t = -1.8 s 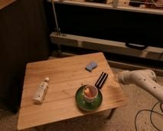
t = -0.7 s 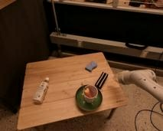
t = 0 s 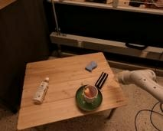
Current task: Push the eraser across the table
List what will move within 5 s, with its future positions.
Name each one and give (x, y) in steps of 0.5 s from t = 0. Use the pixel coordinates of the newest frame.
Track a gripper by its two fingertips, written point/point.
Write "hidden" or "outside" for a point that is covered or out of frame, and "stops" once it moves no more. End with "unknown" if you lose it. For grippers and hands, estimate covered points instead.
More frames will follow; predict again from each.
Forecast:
robot's right gripper: (115, 77)/(114, 79) (115, 77)/(114, 79) (115, 77)/(115, 79) (115, 77)/(114, 79) (114, 78)/(113, 79) (117, 77)/(116, 78) (125, 65)/(122, 65) (128, 57)/(126, 56) (126, 63)/(124, 62) (126, 65)/(124, 64) (127, 67)/(125, 66)

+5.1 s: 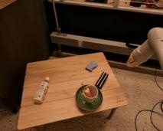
robot's right gripper: (130, 66)/(128, 65) (127, 68)/(125, 67) (121, 81)/(119, 79) (116, 89)/(115, 88) (110, 85)/(109, 84) (109, 85)/(108, 83) (107, 81)/(106, 80) (109, 77)/(108, 76) (109, 80)/(108, 79) (108, 81)/(107, 80) (106, 83)/(105, 81)

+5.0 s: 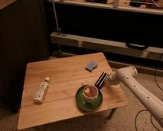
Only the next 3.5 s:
black eraser with white stripes: (101, 80) (97, 78) (92, 77) (88, 75) (85, 73) (82, 70) (81, 69) (79, 67)
robot's right gripper: (106, 83)/(105, 81) (100, 81)/(98, 80) (95, 79)/(94, 78) (92, 76)/(90, 75) (90, 75)/(89, 74) (85, 73)/(84, 72) (84, 71)/(82, 70) (82, 69)/(81, 68)

